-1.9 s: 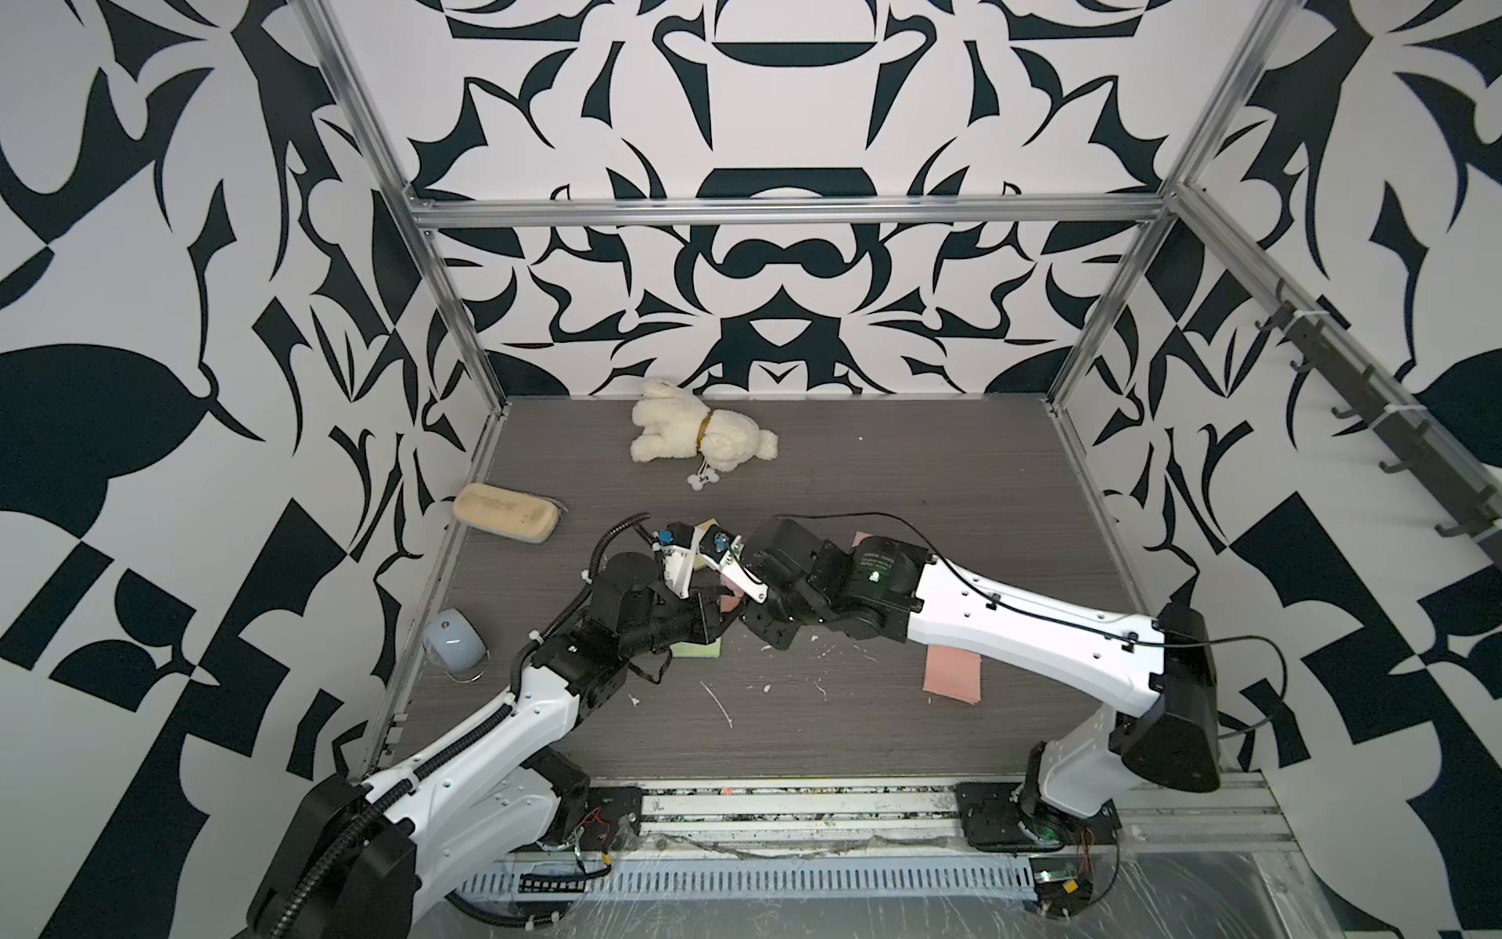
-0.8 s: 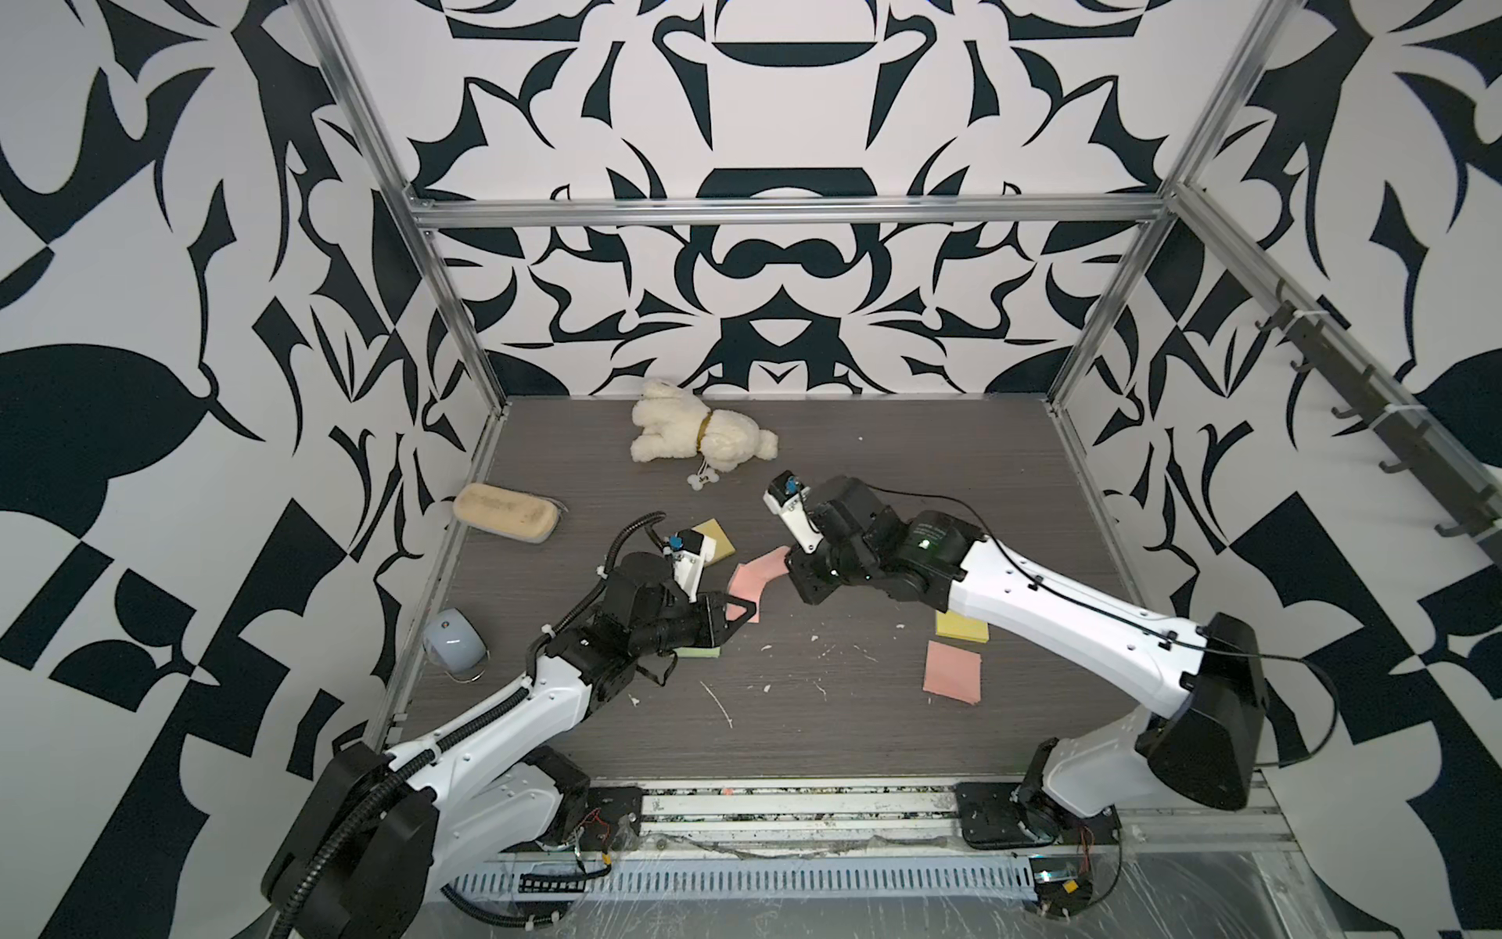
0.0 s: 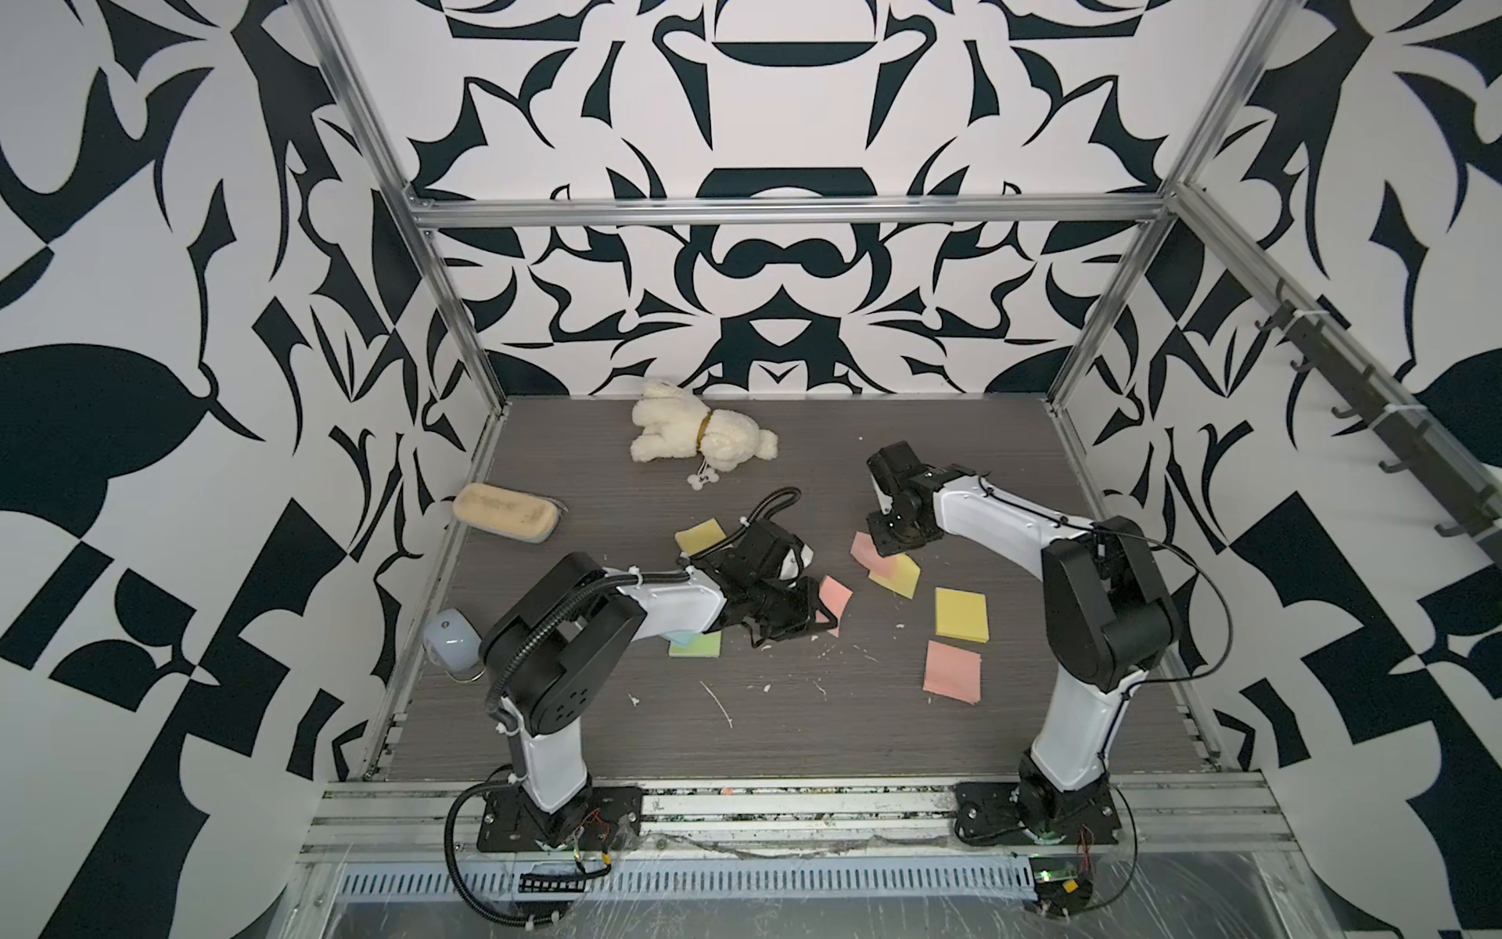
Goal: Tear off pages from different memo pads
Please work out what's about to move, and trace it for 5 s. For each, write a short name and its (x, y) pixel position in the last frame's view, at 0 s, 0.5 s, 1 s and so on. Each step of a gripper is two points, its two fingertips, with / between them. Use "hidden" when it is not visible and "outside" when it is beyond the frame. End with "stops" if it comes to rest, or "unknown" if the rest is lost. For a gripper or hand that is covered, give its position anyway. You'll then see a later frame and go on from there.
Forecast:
pink memo pad: (831, 603) (882, 639) stops
robot's left gripper: (833, 625)/(836, 625) (885, 661)/(888, 659) (901, 662)/(916, 651) (863, 674)/(900, 658) (821, 643)/(867, 643) (712, 614)/(759, 606) (624, 628)/(670, 599) (624, 646)/(664, 613) (633, 621)/(666, 593) (637, 534)/(670, 506) (686, 520)/(714, 501)
robot's right gripper: (888, 535)/(891, 534) (893, 501)/(916, 498) (893, 508)/(915, 506) (891, 511)/(913, 510) (867, 529)/(888, 526) (799, 572)/(819, 564) (765, 593)/(785, 585) (723, 633)/(742, 627) (706, 583)/(725, 583) (716, 553)/(736, 558) (717, 556)/(736, 566)

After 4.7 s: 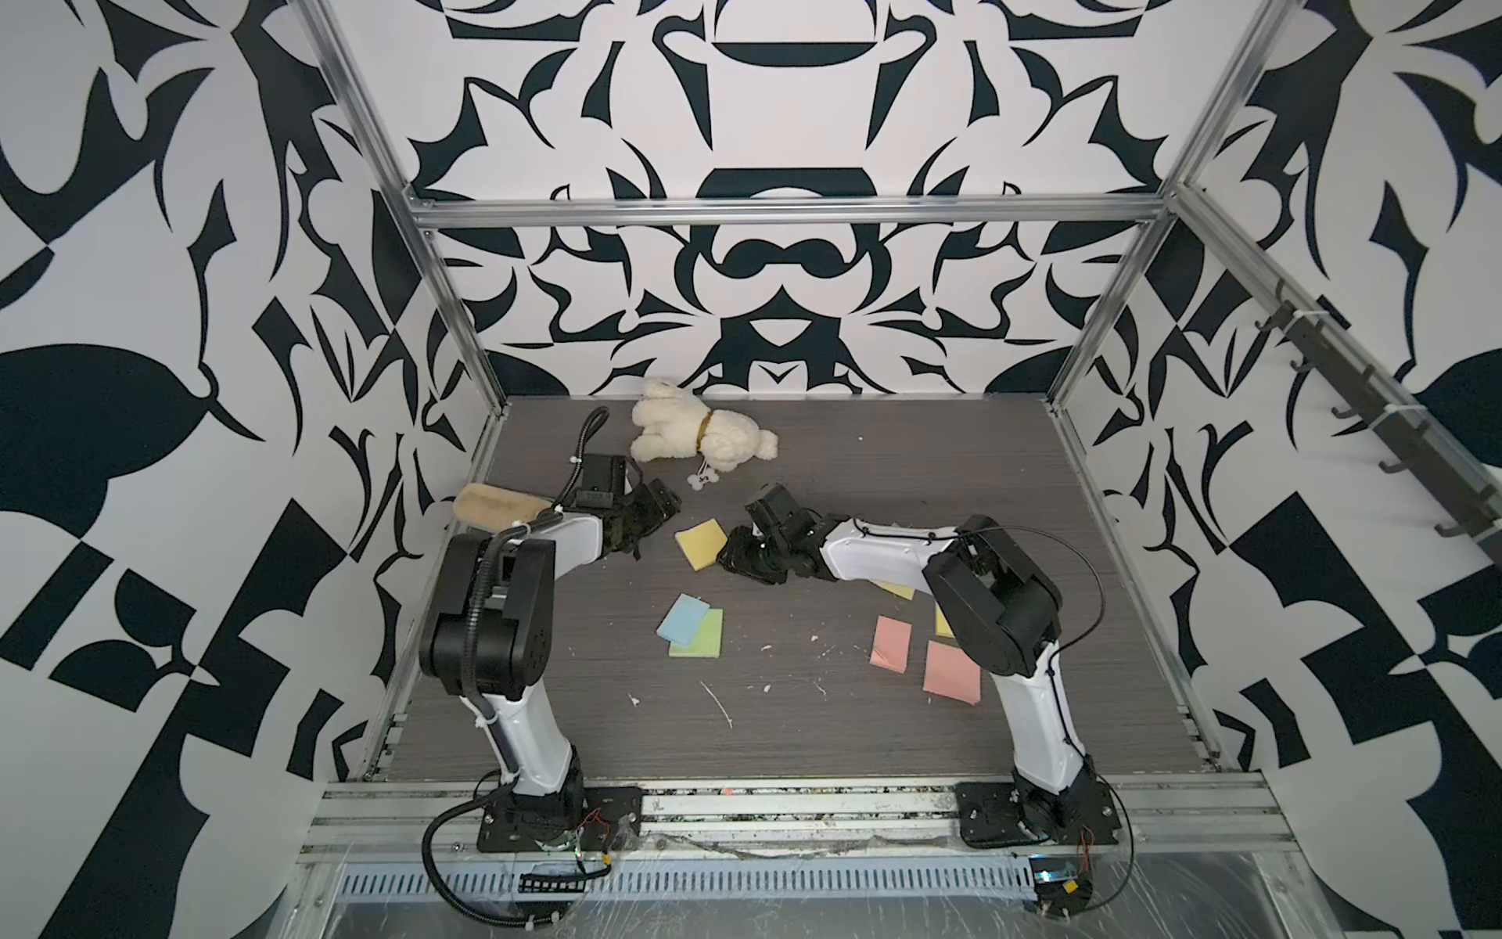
yellow memo pad: (704, 542) (717, 550) (730, 558) (736, 561) (738, 558) (736, 560) (726, 576) (720, 583) (715, 601) (711, 620) (710, 631)
robot's left gripper: (648, 523)/(679, 499) (698, 532)/(725, 515) (709, 558)/(731, 543) (714, 559)/(727, 549) (709, 568)/(724, 556) (685, 557)/(713, 538) (701, 571)/(718, 555) (714, 566)/(718, 562) (709, 588)/(711, 587) (701, 606)/(703, 604) (708, 607)/(710, 606)
robot's right gripper: (712, 554)/(731, 561) (726, 561)/(745, 572) (733, 565)/(752, 575) (739, 569)/(749, 574) (742, 568)/(744, 569) (760, 568)/(762, 569) (749, 594)/(751, 594) (744, 597)/(745, 598) (765, 613)/(779, 611) (718, 664)/(733, 643) (715, 657)/(730, 635)

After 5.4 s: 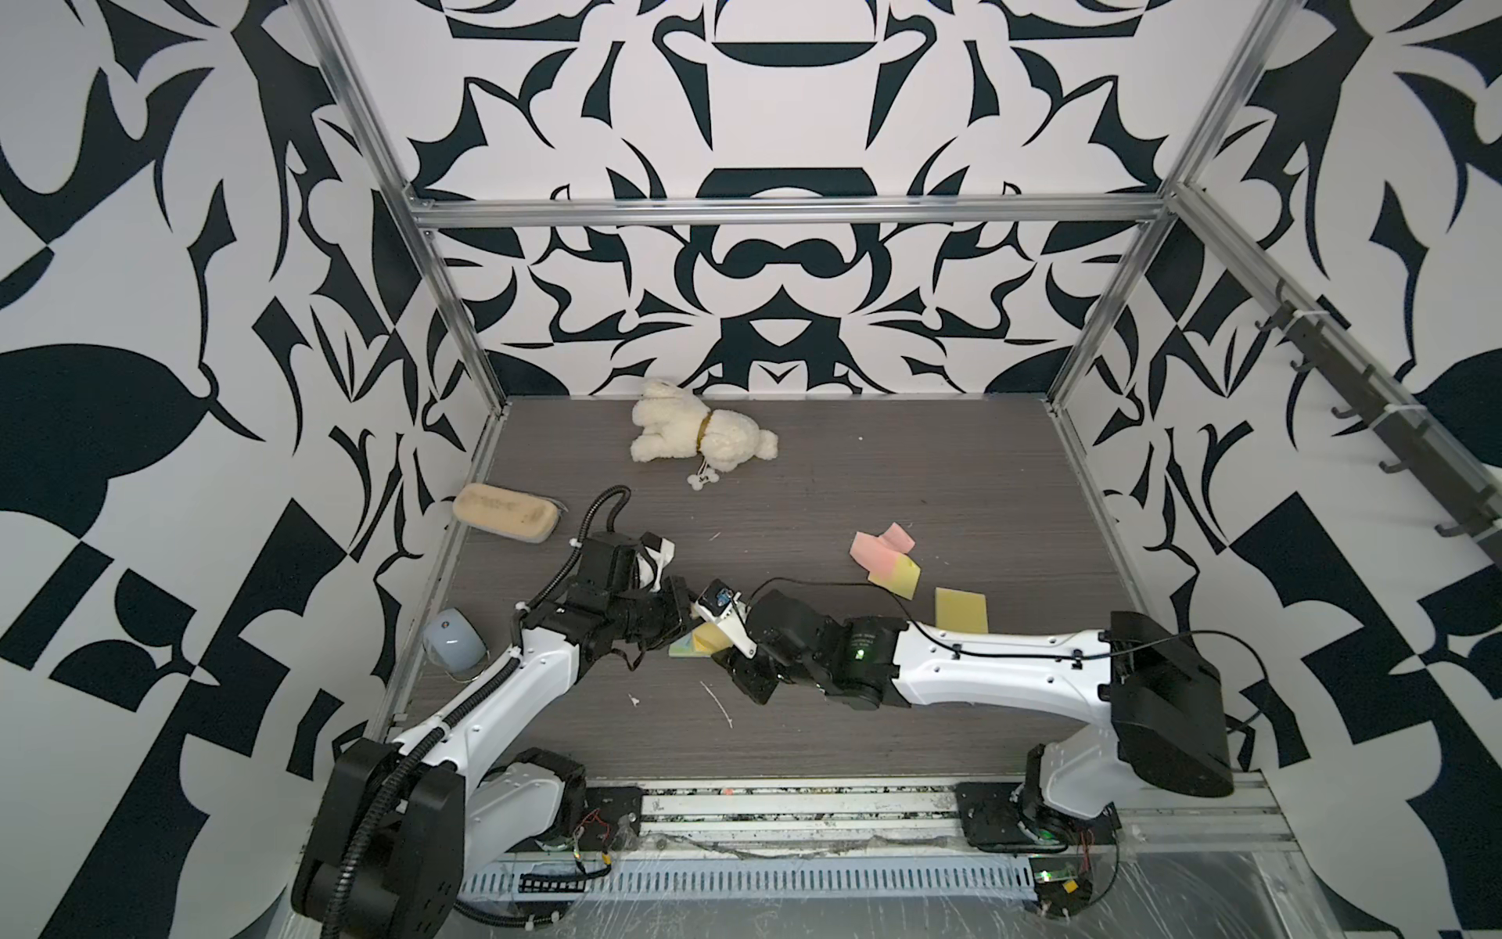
yellow memo pad: (713, 634) (715, 637) (718, 640) (723, 643) (722, 643) (725, 642) (734, 641) (743, 639) stops
robot's left gripper: (714, 613)/(716, 611) (720, 617)/(723, 616) (722, 617)/(724, 616) (725, 621)/(728, 620) (724, 622)/(726, 621) (721, 618)/(724, 617) (738, 615)/(740, 615) (751, 621)/(753, 621) stops
robot's right gripper: (708, 657)/(722, 636) (709, 653)/(716, 644) (718, 640)/(718, 640) (713, 644)/(720, 636) (713, 645)/(713, 644) (717, 662)/(724, 653) (743, 682)/(754, 659) (744, 680)/(757, 651) (738, 680)/(750, 652) (746, 659)/(756, 640) (738, 676)/(749, 652)

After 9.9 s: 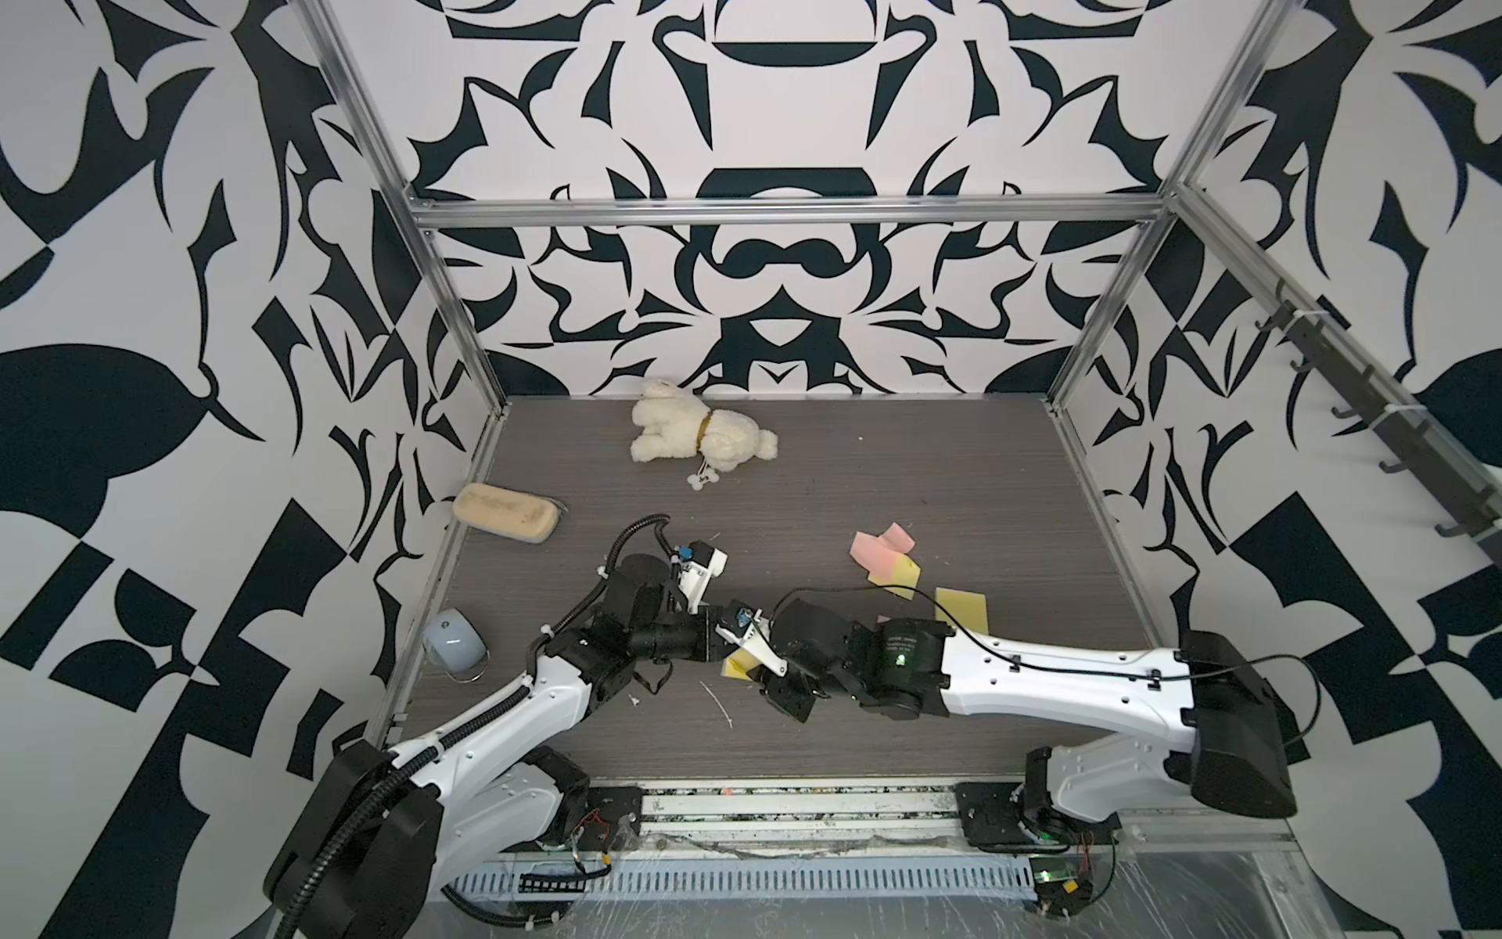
robot's right gripper: (743, 676)/(753, 657) (737, 678)/(747, 658) (737, 672)/(746, 655) (738, 666)/(745, 654) (733, 664)/(737, 656) (746, 640)/(746, 640) (738, 663)/(746, 646) (752, 653)/(756, 646) (751, 655)/(754, 650) (754, 658)/(754, 657) (762, 666)/(770, 651)

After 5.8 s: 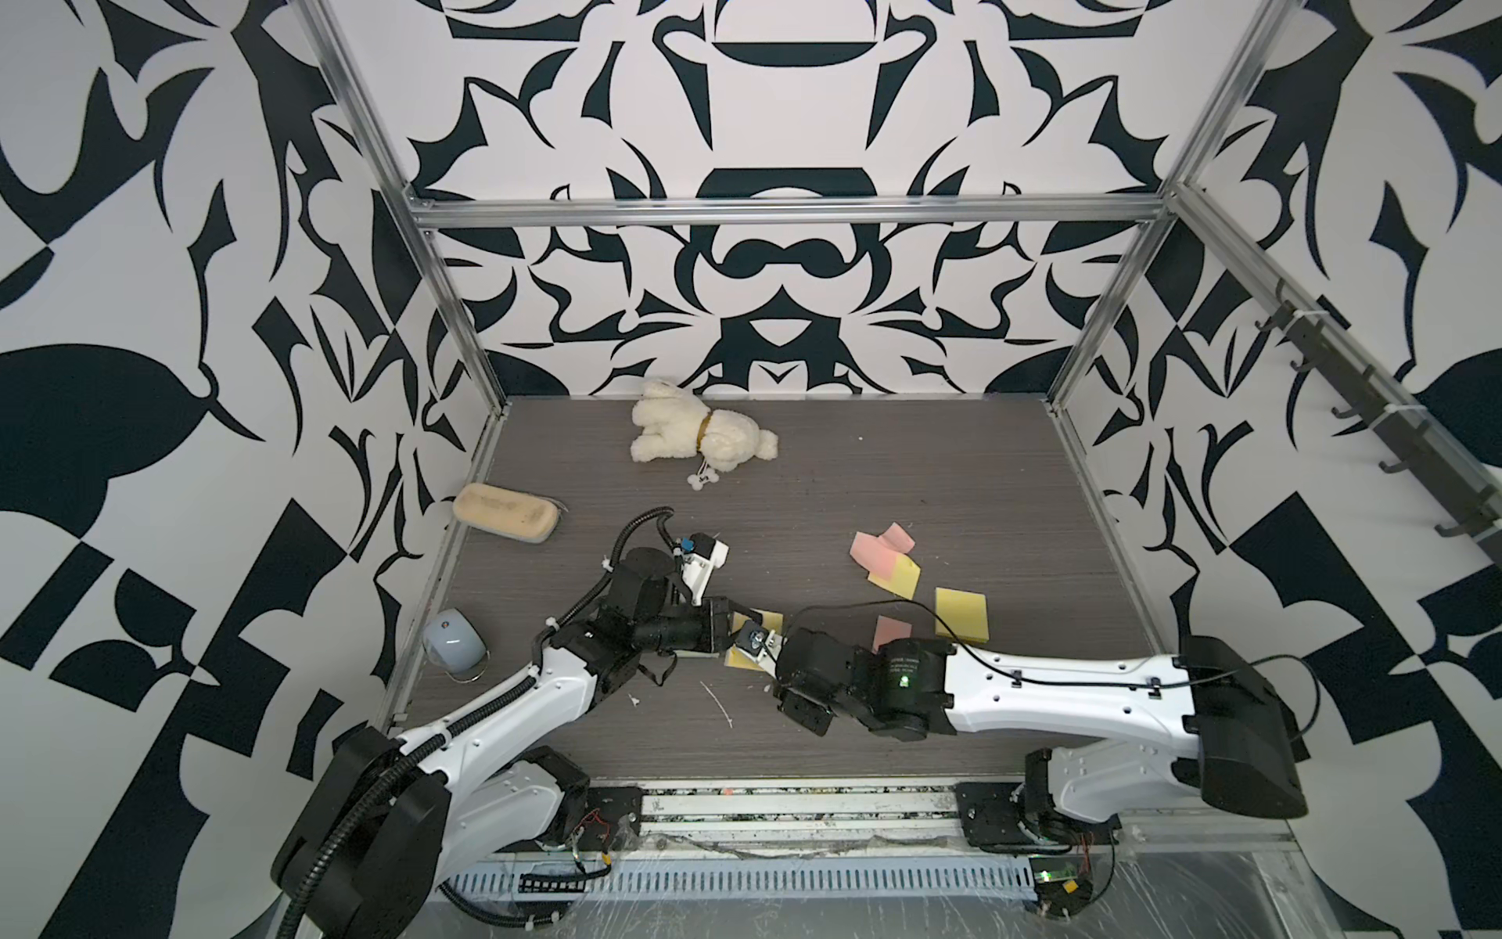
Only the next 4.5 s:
robot's left gripper: (758, 620)/(760, 620) (759, 620)/(761, 620) (760, 622)/(762, 622) (760, 623)/(762, 623) (760, 623)/(762, 623) (761, 623)/(763, 623) (755, 623)/(765, 622) (728, 599)/(754, 601) stops
robot's right gripper: (769, 683)/(780, 662) (752, 676)/(764, 654) (751, 675)/(763, 653) (753, 667)/(764, 647) (746, 667)/(756, 649) (738, 658)/(744, 647) (744, 647)/(744, 647) (759, 617)/(759, 617) (767, 609)/(767, 609) (776, 600)/(776, 600)

